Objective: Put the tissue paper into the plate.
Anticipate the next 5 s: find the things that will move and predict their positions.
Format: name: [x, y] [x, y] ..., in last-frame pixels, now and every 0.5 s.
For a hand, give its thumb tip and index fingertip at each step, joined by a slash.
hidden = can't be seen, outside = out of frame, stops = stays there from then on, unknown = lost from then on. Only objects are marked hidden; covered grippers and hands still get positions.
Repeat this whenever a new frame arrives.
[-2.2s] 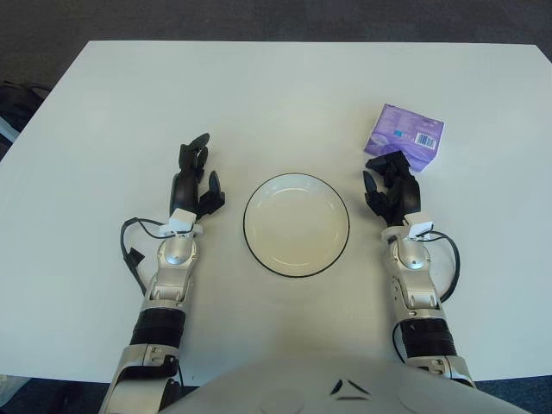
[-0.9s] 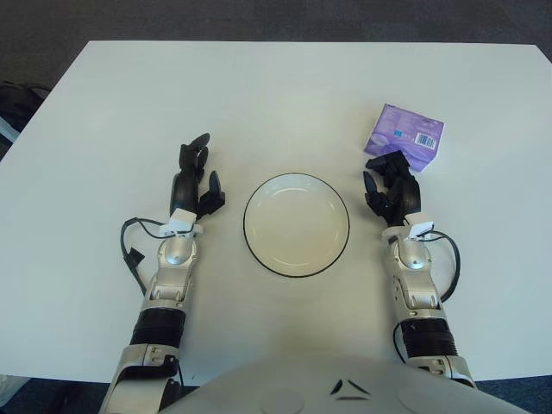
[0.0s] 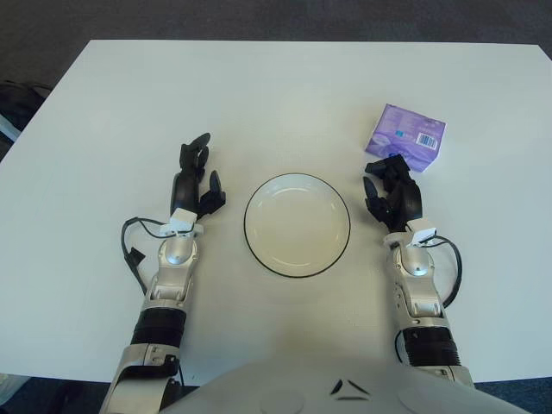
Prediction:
left robot hand: [214, 171]/[209, 134] [215, 169]/[209, 132] [216, 167]/[211, 131] [217, 165]/[212, 129] [217, 164]/[212, 127] stops
right robot hand: [365, 177]/[366, 170] [389, 184]/[388, 171] [410, 148]/[420, 129] [441, 98]/[460, 75] [461, 68]/[485, 44] [459, 69]/[484, 45] [457, 70]/[482, 46] [427, 80]/[450, 38] [414, 101]/[434, 36] [413, 111]/[430, 41] [413, 115]/[429, 44]

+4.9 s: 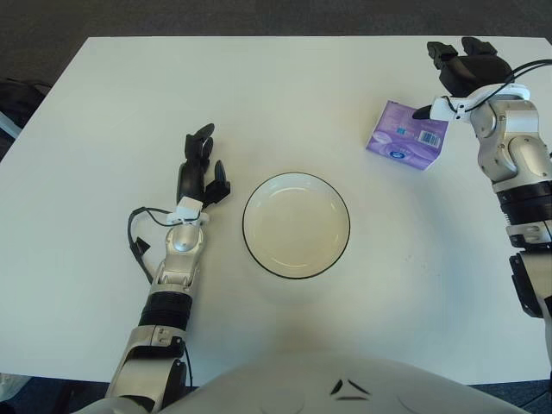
right robot hand: [413, 116]/[429, 45] [414, 113]/[430, 42] [409, 118]/[425, 50] [401, 127]/[415, 66] [397, 127]/[411, 69] [395, 126]/[409, 72] [393, 126]/[409, 72] [392, 130]/[408, 76] [398, 135]/[410, 75] [400, 137]/[409, 72] [400, 140]/[406, 74]

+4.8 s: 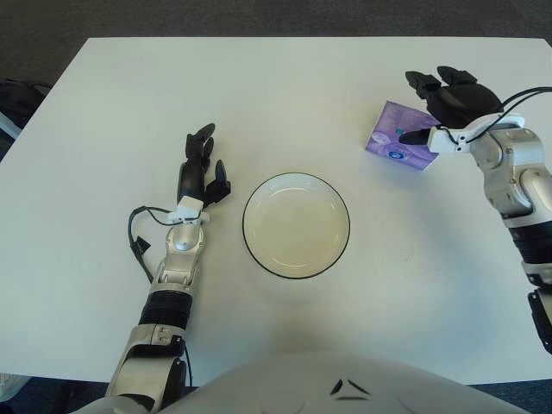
purple tissue pack: [406, 136] [406, 136] [406, 136] [406, 136] [406, 135] [406, 134] [405, 132] [403, 127] stops
right robot hand: [399, 139]/[406, 73] [400, 141]/[406, 76] [392, 150]/[398, 90] [387, 153]/[393, 96] [384, 156]/[390, 99] [384, 156]/[389, 99] [382, 155]/[388, 99] [379, 153]/[386, 99] [378, 150]/[385, 99] stops

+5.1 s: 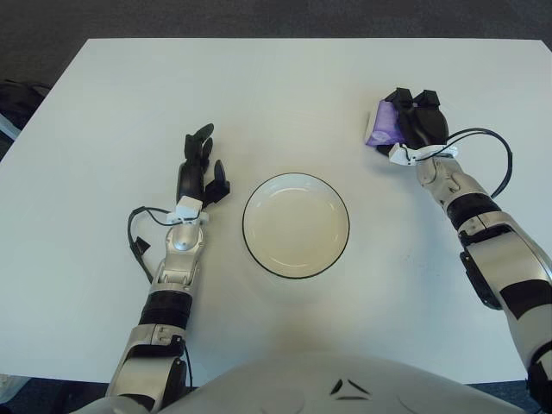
purple tissue pack: [402, 124] [398, 124] [386, 106] [373, 87] [361, 68] [333, 107] [305, 149] [296, 171] [294, 179] [292, 187] [293, 191]
right robot hand: [377, 148]/[385, 99] [373, 147]/[382, 97] [361, 135]/[375, 73] [349, 124]/[368, 50] [336, 113]/[361, 27] [312, 148]/[332, 68] [290, 187]/[302, 113] [286, 210]/[292, 135] [285, 218]/[289, 143] [284, 225]/[286, 150] [285, 228]/[285, 154]

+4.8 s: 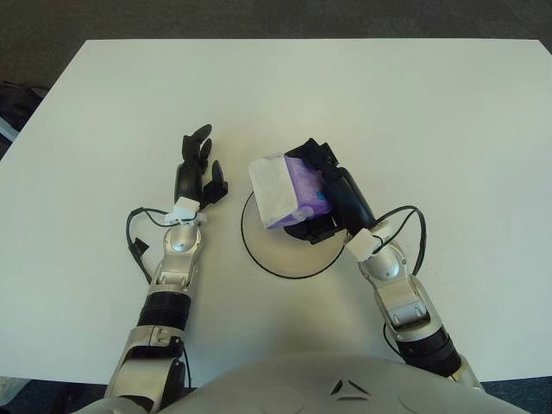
purple tissue pack: [292, 191] [294, 192] [294, 195] [297, 201] [300, 205] [300, 209] [301, 216] [300, 221] stops
right robot hand: [285, 228]/[285, 154] [286, 228]/[286, 155] [288, 233]/[286, 159] [290, 238]/[286, 166] [294, 240]/[284, 171] [301, 241]/[281, 173] [309, 241]/[279, 174] [314, 238]/[279, 168] [320, 229]/[284, 158] [325, 212]/[292, 143] [332, 180]/[309, 119]

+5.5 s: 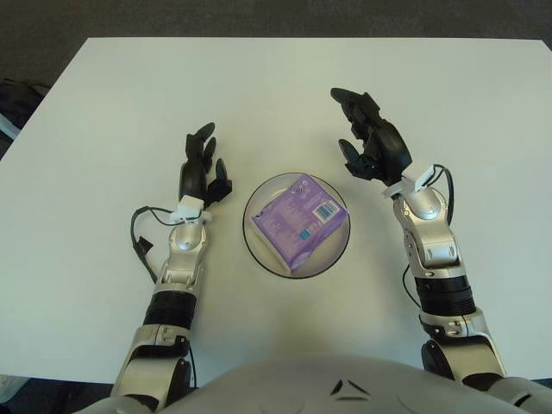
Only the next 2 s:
right robot hand: [340, 141]/[332, 91] [366, 141]/[358, 106] [360, 155]/[350, 127] [364, 159]/[355, 131] [368, 162]/[359, 134]

